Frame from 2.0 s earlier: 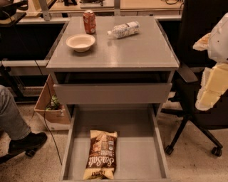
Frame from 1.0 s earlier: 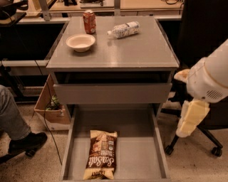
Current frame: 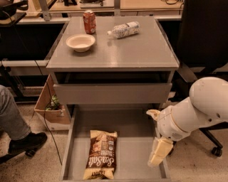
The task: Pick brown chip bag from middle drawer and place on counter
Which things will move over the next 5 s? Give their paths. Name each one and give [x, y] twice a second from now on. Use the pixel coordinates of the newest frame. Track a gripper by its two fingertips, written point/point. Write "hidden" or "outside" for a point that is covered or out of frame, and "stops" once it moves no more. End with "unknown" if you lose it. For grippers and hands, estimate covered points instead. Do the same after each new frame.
brown chip bag: [102, 155] [102, 155] [102, 155] [102, 155] [102, 155] [102, 155] [102, 155] [101, 155] [101, 156] [105, 153] [115, 147]
robot gripper: [151, 165]/[147, 112] [137, 164]/[137, 117] [124, 163]/[128, 121] [114, 162]/[120, 124] [110, 162]/[118, 126] [107, 159]/[116, 126] [106, 155]/[117, 125] [106, 151]/[114, 130] [105, 147]/[110, 135] [107, 144]/[110, 138] [114, 140]/[116, 133]

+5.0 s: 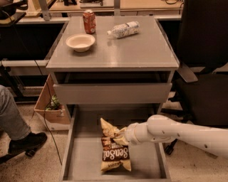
brown chip bag: [115, 147] [123, 131] [128, 120] [131, 110] [135, 92] [139, 67] [144, 40] [147, 26] [146, 29] [142, 42] [139, 48]
robot gripper: [114, 140]/[116, 133] [122, 124]/[125, 118] [127, 112]/[130, 105] [131, 102]/[134, 95] [134, 84]/[138, 75] [138, 58]/[142, 49] [144, 28]/[149, 18] [147, 13]/[152, 5] [147, 16]/[152, 9] [144, 29]/[149, 22] [141, 36]/[145, 30]

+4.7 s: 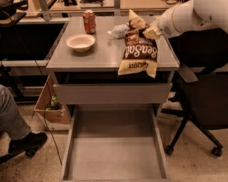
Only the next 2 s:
brown chip bag: [139, 46] [139, 49] [137, 49] [134, 50] [134, 54]
robot gripper: [143, 33]/[147, 27] [140, 37]/[144, 31] [137, 39]/[142, 31] [135, 40]/[144, 25] [135, 44]/[155, 15]

